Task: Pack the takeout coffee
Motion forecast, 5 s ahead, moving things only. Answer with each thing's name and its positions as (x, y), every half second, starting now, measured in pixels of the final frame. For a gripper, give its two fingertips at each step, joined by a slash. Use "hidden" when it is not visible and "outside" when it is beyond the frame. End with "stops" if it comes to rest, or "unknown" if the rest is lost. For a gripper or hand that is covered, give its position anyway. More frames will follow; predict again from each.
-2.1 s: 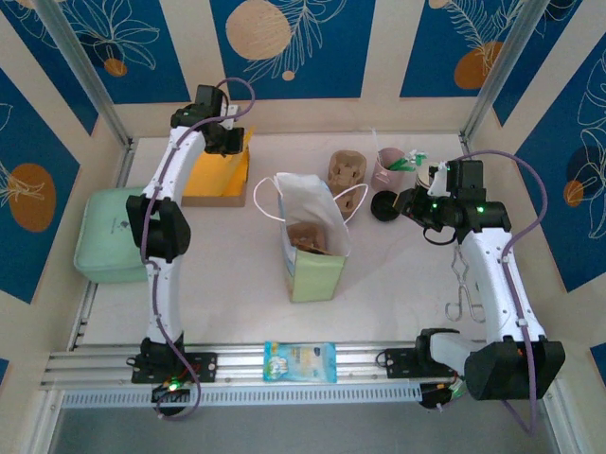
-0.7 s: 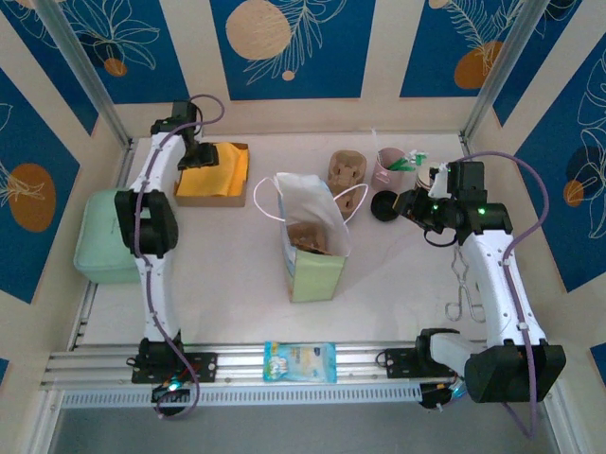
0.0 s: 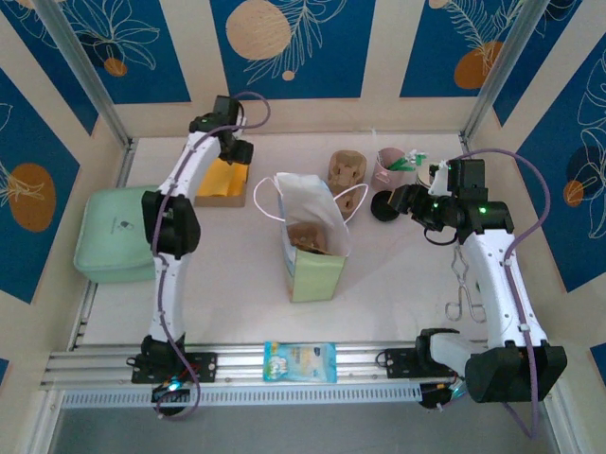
yellow napkin: (214, 169) (214, 169) (218, 169) (225, 156) (243, 104) (275, 53) (285, 84) (295, 115) (303, 142) (303, 152) (304, 160)
robot's left gripper: (223, 153)/(244, 157) (220, 167)/(238, 174) (227, 173)/(228, 174) (221, 145)/(221, 145) (241, 103)/(242, 103) (265, 49)/(265, 49) (282, 76)/(282, 76) (286, 114)/(286, 114) (293, 144)/(293, 145) (293, 152)/(293, 152) (295, 160)/(295, 161)

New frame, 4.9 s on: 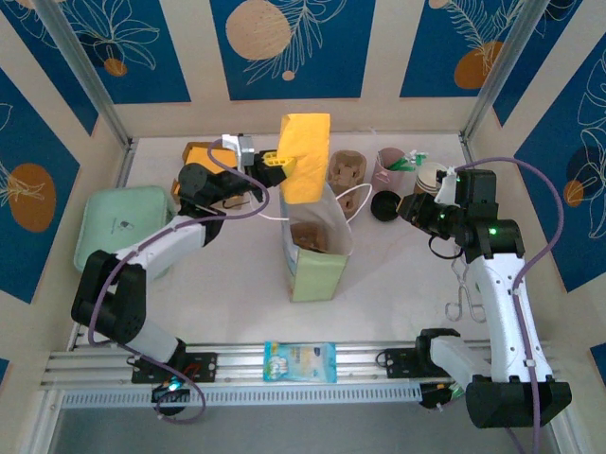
yellow napkin: (304, 158) (304, 167) (306, 159) (309, 152) (306, 163) (299, 168) (293, 167) (285, 169) (285, 175) (289, 179) (293, 165)
robot's left gripper: (294, 159)/(295, 160) (295, 166)/(295, 167) (297, 155)/(297, 156) (300, 149)/(301, 150) (296, 163)/(296, 164) (291, 171)/(291, 171) (284, 168)/(285, 169) (273, 171)/(273, 171) (274, 175)/(274, 176) (279, 176)/(279, 176) (285, 164)/(285, 164)
robot's right gripper: (403, 207)/(412, 212) (400, 207)/(409, 212) (397, 208)/(406, 213) (397, 208)/(406, 213) (397, 208)/(406, 213) (390, 203)/(401, 208) (346, 185)/(367, 181) (356, 174)/(371, 171) (377, 174)/(391, 174) (370, 176)/(383, 176) (367, 176)/(380, 176)

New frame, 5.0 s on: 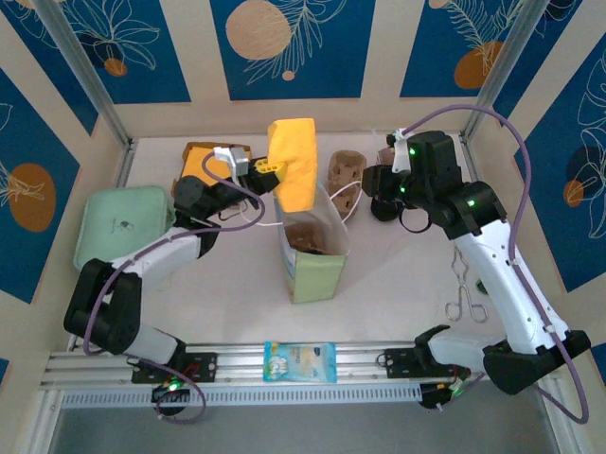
yellow napkin: (293, 165) (296, 166) (299, 172) (300, 176) (302, 179) (302, 186) (299, 188) (295, 191) (292, 191) (290, 193) (288, 194)
robot's left gripper: (285, 164)/(285, 164) (288, 166)/(288, 166) (290, 172)/(290, 173) (292, 173)/(293, 175) (292, 172)/(295, 178) (290, 176)/(294, 184) (285, 181)/(293, 196) (278, 184)/(290, 204) (275, 185)/(290, 209) (272, 181)/(291, 211) (271, 185)/(290, 214)

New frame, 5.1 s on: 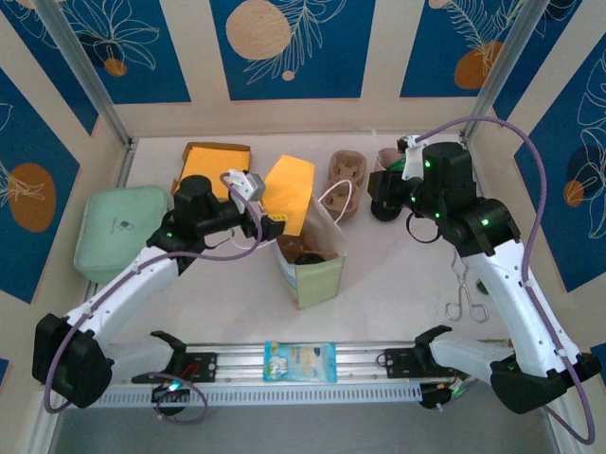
yellow napkin: (288, 195) (284, 197) (282, 199) (287, 198) (293, 195) (294, 195) (295, 204) (296, 215) (298, 226) (303, 239) (304, 241)
robot's left gripper: (270, 185)/(289, 215) (265, 189)/(285, 219) (260, 184)/(282, 215) (264, 181)/(285, 213) (263, 170)/(287, 200) (253, 149)/(277, 168) (247, 153)/(271, 169) (246, 156)/(270, 172) (244, 155)/(268, 172) (242, 157)/(267, 172) (233, 169)/(259, 173)
robot's right gripper: (373, 178)/(386, 177) (373, 178)/(386, 177) (370, 172)/(387, 172) (352, 173)/(372, 172) (336, 169)/(356, 168) (304, 166)/(324, 163) (283, 175)/(301, 170) (291, 179)/(310, 171) (284, 185)/(301, 178) (289, 184)/(308, 175) (306, 180)/(327, 172)

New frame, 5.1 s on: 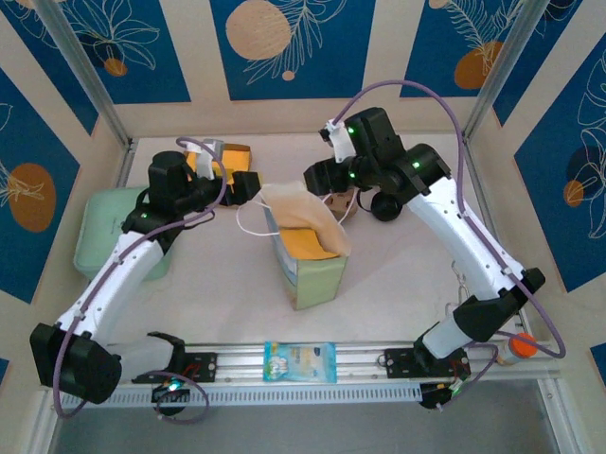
yellow napkin: (304, 241) (302, 243) (304, 243) (305, 241) (307, 240) (304, 239) (302, 242) (302, 242) (307, 249) (312, 252) (314, 252)
robot's left gripper: (233, 172)/(259, 175) (243, 195)/(267, 201) (253, 200)/(269, 204) (261, 201)/(269, 203) (267, 197)/(268, 198) (272, 190)/(274, 191) (268, 194)/(271, 195) (267, 199)/(270, 200) (265, 200)/(267, 201) (266, 200)/(268, 200) (259, 188)/(279, 196)
robot's right gripper: (311, 179)/(333, 171) (323, 190)/(345, 183) (343, 195)/(350, 194) (356, 201)/(356, 201) (357, 206)/(357, 206) (350, 229)/(350, 229) (351, 201)/(376, 197) (350, 194)/(356, 194) (349, 209)/(349, 209) (360, 216)/(361, 216) (352, 213)/(375, 211)

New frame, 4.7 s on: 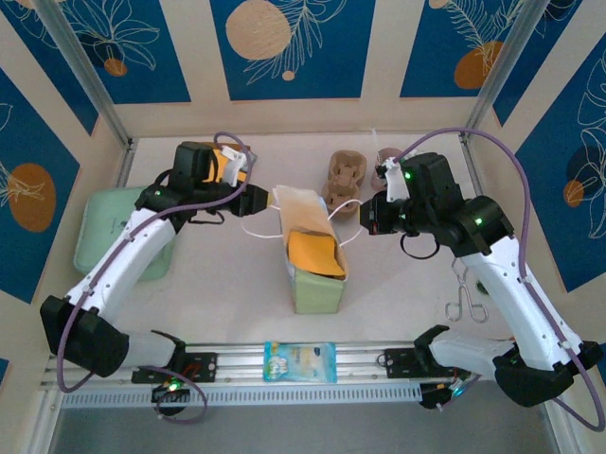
robot's left gripper: (266, 197)/(272, 199) (256, 186)/(279, 196) (236, 169)/(264, 184) (223, 186)/(254, 201) (198, 209)/(233, 219) (193, 217)/(228, 225) (168, 226)/(208, 231) (152, 239)/(193, 240) (152, 250)/(191, 247) (156, 252)/(194, 249) (157, 251)/(195, 249)
robot's right gripper: (362, 213)/(363, 213) (350, 209)/(378, 207) (359, 195)/(396, 191) (390, 191)/(429, 193) (408, 219)/(447, 223) (413, 227)/(452, 232) (406, 236)/(444, 241) (401, 241)/(438, 247) (406, 242)/(442, 250) (408, 248)/(446, 254) (401, 253)/(437, 257)

